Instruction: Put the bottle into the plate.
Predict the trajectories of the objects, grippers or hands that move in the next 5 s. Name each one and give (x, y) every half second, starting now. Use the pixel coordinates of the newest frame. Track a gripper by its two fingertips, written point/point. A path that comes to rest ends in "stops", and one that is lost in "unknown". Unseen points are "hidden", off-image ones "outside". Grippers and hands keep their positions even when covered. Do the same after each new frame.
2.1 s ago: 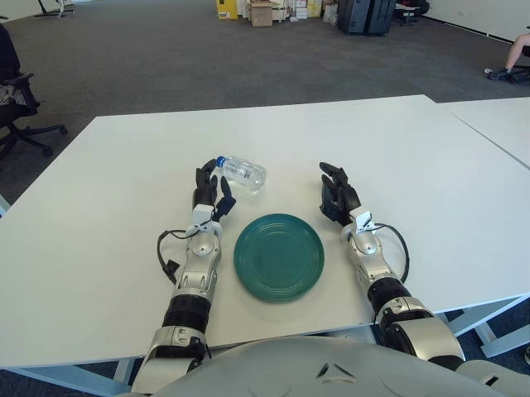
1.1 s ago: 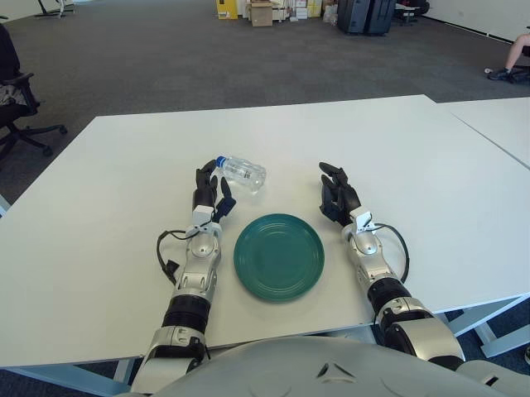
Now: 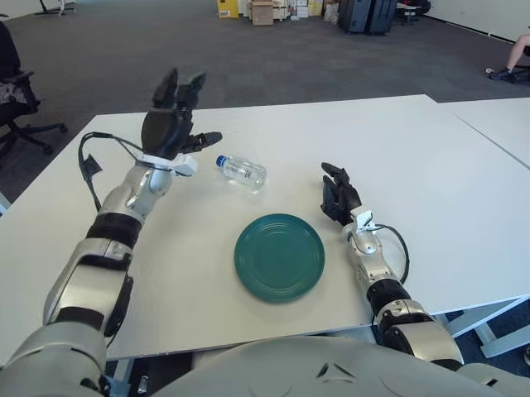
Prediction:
left gripper: (221, 136)/(204, 74) (234, 152)/(241, 91) (235, 180)/(267, 129) (226, 195)/(267, 151) (218, 202)/(266, 164) (218, 195)/(262, 156) (220, 181)/(261, 139) (221, 179)/(256, 133) (225, 180)/(254, 130) (229, 183)/(252, 132) (232, 194)/(252, 144)

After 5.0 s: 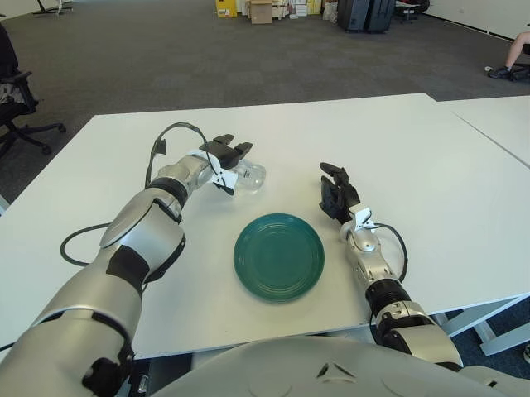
clear plastic bottle with blue cap: (243, 171) (243, 171) (243, 171) (243, 171) (243, 173) (241, 177) (241, 180) (242, 182) (242, 183) (238, 181) (231, 173)
left gripper: (232, 194)/(252, 145) (228, 198)/(251, 150) (226, 198)/(252, 153) (226, 196)/(252, 154) (228, 191)/(250, 158) (230, 189)/(248, 163) (231, 190)/(248, 167) (232, 191)/(249, 168) (232, 192)/(249, 168) (228, 190)/(244, 166) (221, 181)/(236, 159)

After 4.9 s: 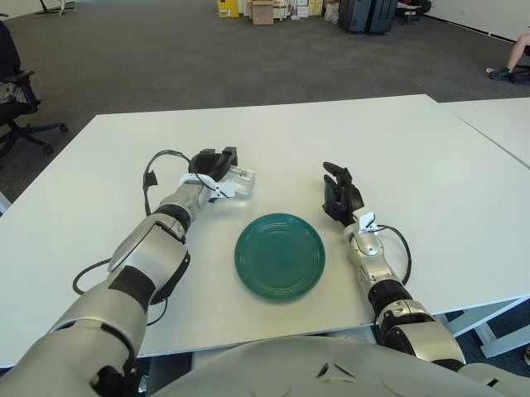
clear plastic bottle with blue cap: (229, 178) (236, 161) (246, 152) (254, 154) (264, 160) (273, 181) (268, 197) (269, 210) (269, 218) stops
left gripper: (220, 186)/(234, 163) (224, 169)/(242, 148) (232, 161)/(253, 139) (239, 165)/(262, 141) (248, 170)/(275, 148) (257, 183)/(288, 169) (253, 197)/(285, 186) (253, 208)/(287, 199) (252, 216)/(287, 207) stops

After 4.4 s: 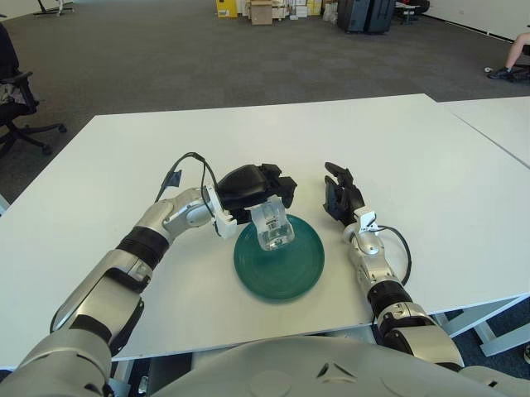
clear plastic bottle with blue cap: (270, 218) (271, 219) (272, 221) (273, 224) (276, 229) (279, 232) (282, 232) (285, 234) (288, 244) (289, 249) (285, 251)
left gripper: (253, 215)/(288, 206) (253, 216)/(289, 207) (254, 217)/(289, 209) (256, 219)/(290, 211) (260, 224)/(294, 216) (263, 228)/(296, 219) (265, 228)/(297, 218) (267, 230)/(300, 217) (267, 241)/(308, 216) (266, 244)/(317, 208) (266, 243)/(319, 202)

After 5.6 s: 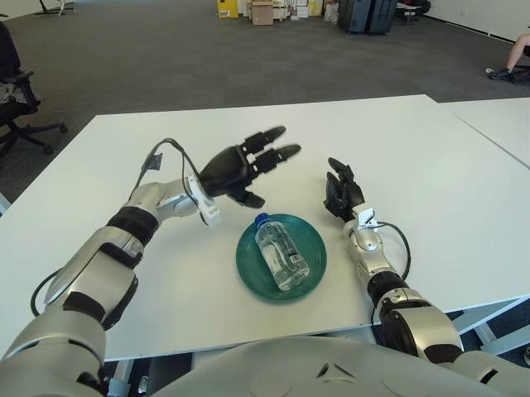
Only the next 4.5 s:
left gripper: (263, 204)/(300, 148) (237, 173)/(254, 124) (211, 142)/(209, 100) (220, 167)/(216, 131) (225, 185)/(222, 155) (223, 186)/(219, 161) (221, 186)/(216, 164) (218, 187)/(212, 168) stops

